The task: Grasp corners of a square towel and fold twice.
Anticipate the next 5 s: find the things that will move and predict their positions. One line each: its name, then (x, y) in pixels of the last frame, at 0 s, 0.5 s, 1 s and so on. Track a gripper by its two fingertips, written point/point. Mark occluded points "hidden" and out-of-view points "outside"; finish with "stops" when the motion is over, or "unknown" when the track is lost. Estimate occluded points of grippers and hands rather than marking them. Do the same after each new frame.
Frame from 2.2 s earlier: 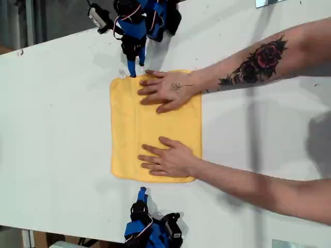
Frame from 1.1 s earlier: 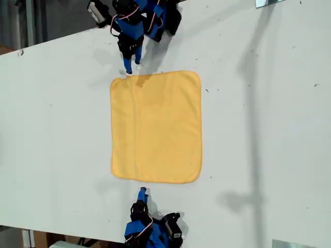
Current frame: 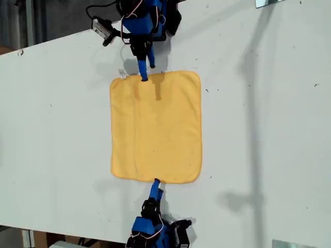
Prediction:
robot's left gripper: (160, 188)/(159, 181) (160, 187)/(158, 182) (159, 192)/(157, 188) (171, 198)/(170, 192) (174, 194)/(173, 188) (178, 187)/(177, 178) (182, 178)/(183, 165) (179, 185)/(179, 171) (173, 190)/(173, 176) (184, 185)/(184, 170) (192, 183)/(193, 168)
robot's right gripper: (152, 68)/(158, 54) (148, 68)/(150, 59) (152, 75)/(151, 68) (178, 67)/(172, 55) (186, 77)/(183, 72) (188, 79)/(188, 79) (189, 79)/(189, 79) stops

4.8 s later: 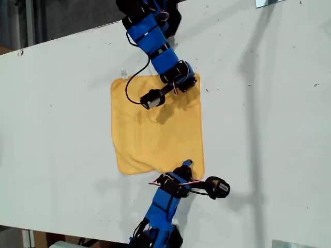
yellow towel: (157, 125) (157, 125) (158, 125) (159, 126) (155, 125) (137, 127) (121, 124) (114, 125) (120, 125) (124, 125) (128, 125)
robot's left gripper: (190, 179)/(191, 165) (195, 186)/(195, 172) (198, 185)/(198, 183) (199, 180)/(199, 180) (182, 166)/(182, 166) (126, 171)/(126, 171) (99, 181)/(99, 181) (89, 180)/(89, 180) (95, 183)/(95, 183) (121, 177)/(121, 177) (125, 179)/(124, 166)
robot's right gripper: (190, 81)/(190, 81) (190, 81)/(190, 81) (191, 81)/(191, 81) (190, 79)/(190, 79) (177, 83)/(177, 83) (127, 87)/(127, 87) (96, 72)/(96, 72) (93, 78)/(93, 78) (98, 79)/(98, 79) (119, 76)/(119, 76) (123, 76)/(123, 63)

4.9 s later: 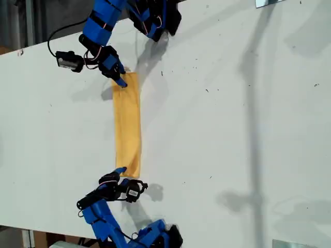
yellow towel: (127, 125) (128, 125) (129, 125) (128, 110) (126, 110) (125, 118) (126, 126) (126, 132) stops
robot's left gripper: (126, 178)/(126, 172) (125, 185)/(123, 170) (125, 191)/(121, 177) (139, 199)/(133, 187) (149, 198)/(143, 187) (147, 193)/(141, 183) stops
robot's right gripper: (123, 76)/(123, 66) (122, 72)/(122, 58) (125, 70)/(125, 55) (127, 65)/(127, 65) (121, 74)/(121, 74) (99, 104)/(99, 104) (111, 140)/(111, 139) (110, 143)/(108, 135) (99, 131)/(97, 121) (116, 137)/(112, 127) (117, 142)/(114, 131)

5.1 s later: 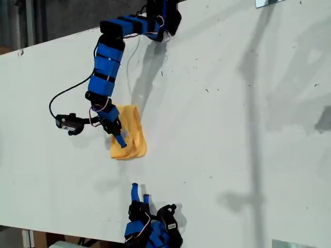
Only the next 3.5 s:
robot's left gripper: (146, 193)/(140, 184) (146, 193)/(140, 184) (144, 193)/(138, 184) (136, 192)/(128, 185) (136, 193)/(128, 185) (149, 193)/(142, 183) (150, 191)/(149, 183) (150, 191)/(150, 185)
robot's right gripper: (117, 137)/(114, 127) (116, 143)/(113, 133) (112, 143)/(111, 133) (104, 146)/(100, 136) (99, 125)/(97, 116) (133, 77)/(137, 69) (142, 72)/(146, 65) (147, 68)/(152, 61)

